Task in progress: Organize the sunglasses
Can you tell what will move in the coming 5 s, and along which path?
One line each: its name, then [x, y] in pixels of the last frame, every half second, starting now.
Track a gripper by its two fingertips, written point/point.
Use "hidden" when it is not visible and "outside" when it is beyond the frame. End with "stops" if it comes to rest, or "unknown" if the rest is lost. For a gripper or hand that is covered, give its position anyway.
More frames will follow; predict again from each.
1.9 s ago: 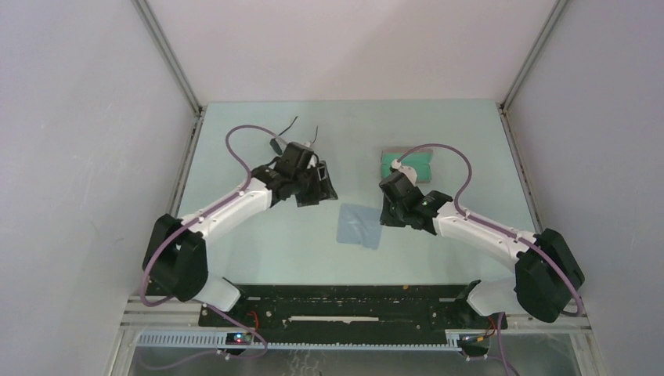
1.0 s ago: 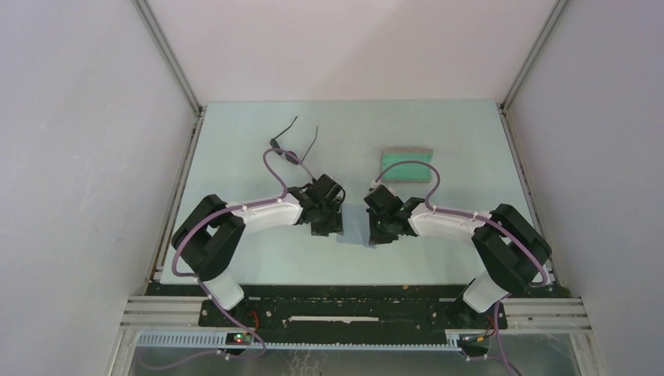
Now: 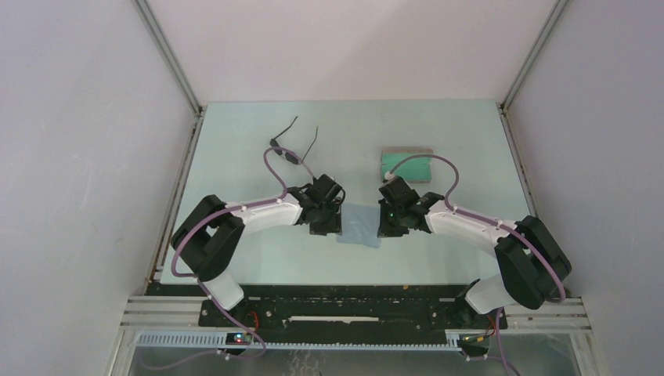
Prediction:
robot's right gripper: [379, 235]/[381, 235] [376, 237]/[378, 237] [382, 229]/[384, 229] [383, 228]/[384, 228] [384, 227]/[385, 227] [384, 227]/[386, 227] [384, 227]/[385, 227] [384, 226]/[386, 227] [384, 227]/[387, 228] [386, 243]/[389, 246] [377, 243]/[380, 245]

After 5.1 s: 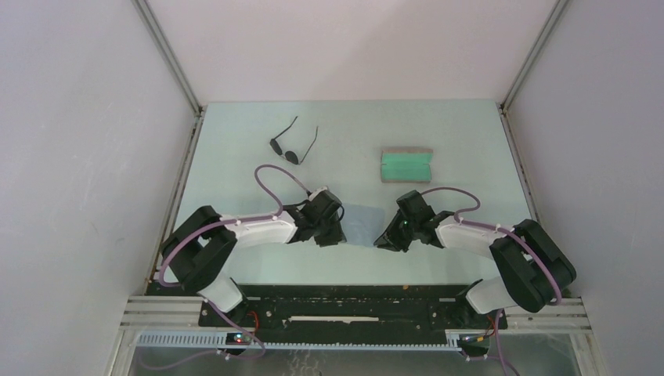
robot's left gripper: [338, 241]/[344, 239] [341, 240]/[342, 240] [342, 240]/[342, 240] [341, 241]/[341, 241] [341, 243]/[341, 243] [341, 243]/[341, 243] [342, 240]/[342, 240] [342, 228]/[342, 228] [343, 221]/[343, 221] stops
robot's right gripper: [376, 243]/[378, 245] [378, 245]/[378, 245] [379, 244]/[379, 244] [379, 243]/[383, 246] [379, 246]/[382, 248] [381, 247]/[381, 247] [382, 242]/[382, 242] [382, 230]/[382, 230] [381, 225]/[381, 225] stops

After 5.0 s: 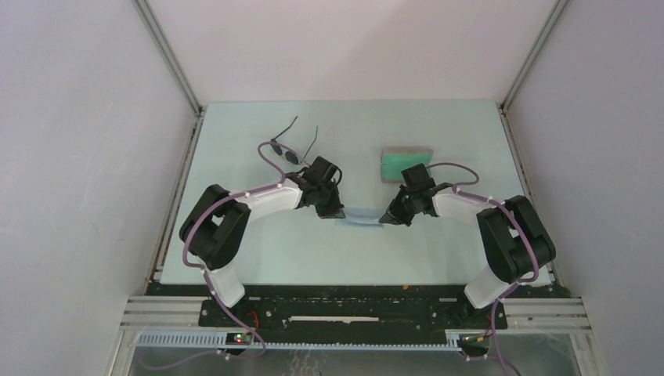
robot's left gripper: [343, 216]/[343, 216] [342, 219]/[344, 218] [333, 204]/[342, 200] [345, 212]/[353, 209] [346, 224]/[352, 222] [346, 220]/[352, 218] [330, 219]/[344, 215] [330, 222]/[342, 219] [339, 222]/[345, 220] [343, 221]/[345, 221] [339, 219]/[349, 217]

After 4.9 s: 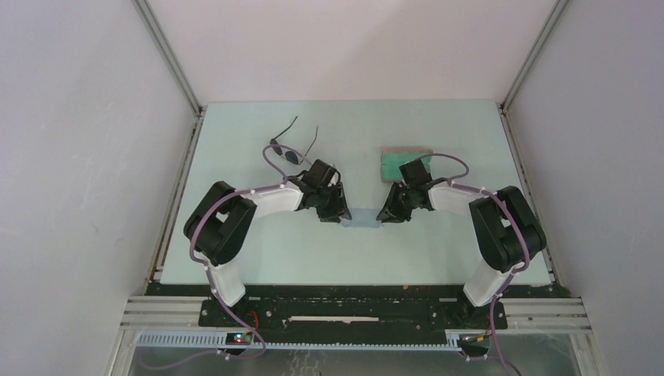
light blue cleaning cloth: [360, 218] [360, 218] [360, 218] [361, 218] [365, 219] [384, 201] [401, 178] [405, 170] stops
robot's left gripper: [340, 220]/[350, 217] [338, 217]/[346, 215] [341, 218]/[344, 217] [344, 218]/[344, 218] [350, 220]/[350, 220] [373, 194]/[373, 194] [391, 170]/[391, 170] [396, 165]/[396, 165] [391, 165]/[391, 165] [390, 171]/[390, 171] [390, 172]/[390, 172]
robot's right gripper: [379, 218]/[383, 220] [381, 216]/[385, 218] [380, 217]/[382, 218] [380, 216]/[380, 216] [386, 215]/[386, 215] [401, 197]/[401, 197] [417, 170]/[417, 170] [420, 159]/[420, 159] [423, 163]/[423, 163] [424, 167]/[424, 167] [426, 169]/[426, 169]

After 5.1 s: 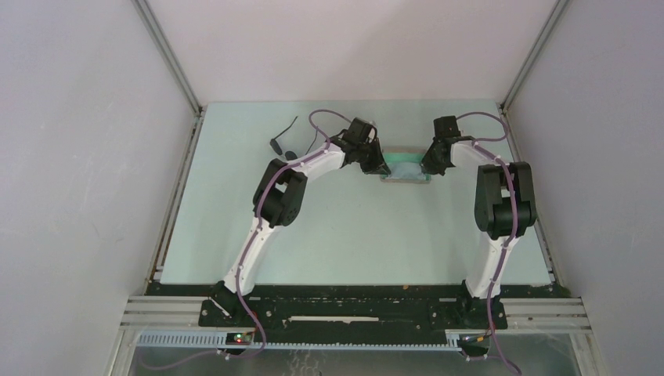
robot's left gripper: [389, 172]/[389, 172] [386, 174]/[389, 172] [383, 169]/[389, 167] [369, 178]/[375, 176] [349, 192]/[354, 190] [344, 195]/[350, 193] [343, 198]/[348, 196] [337, 197]/[343, 195] [295, 172]/[309, 165] [282, 151]/[297, 140] [281, 151]/[292, 138]
robot's right gripper: [426, 171]/[426, 171] [426, 172]/[427, 173] [422, 166]/[428, 170] [409, 167]/[409, 167] [399, 171]/[399, 171] [395, 162]/[395, 162] [391, 170]/[391, 170] [398, 147]/[399, 147] [419, 174]/[423, 177] [412, 176]/[416, 178] [410, 178]/[414, 180]

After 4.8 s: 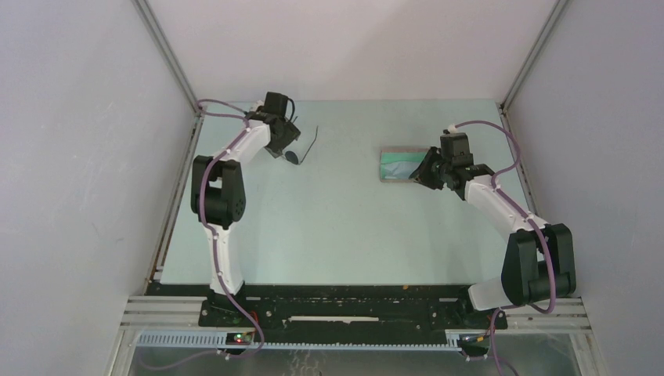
dark sunglasses: [292, 146] [292, 146] [291, 147] [289, 148] [295, 171] [330, 204] [334, 214] [334, 215] [333, 211] [330, 202] [332, 198]
robot's left gripper: [282, 152]/[294, 139] [282, 154]/[289, 143] [281, 156]/[285, 150] [282, 158]/[283, 156] [287, 180]/[289, 179] [316, 208]/[318, 207] [320, 217]/[329, 215] [297, 198]/[306, 194] [300, 216]/[308, 214] [311, 209]/[318, 206] [315, 205]/[323, 203]
robot's right gripper: [411, 177]/[414, 179] [409, 179]/[412, 181] [408, 182]/[411, 183] [404, 185]/[407, 186] [400, 186]/[403, 187] [390, 190]/[393, 191] [400, 188]/[404, 189] [360, 230]/[364, 230] [356, 239]/[360, 238] [340, 220]/[344, 220] [341, 211]/[343, 212]

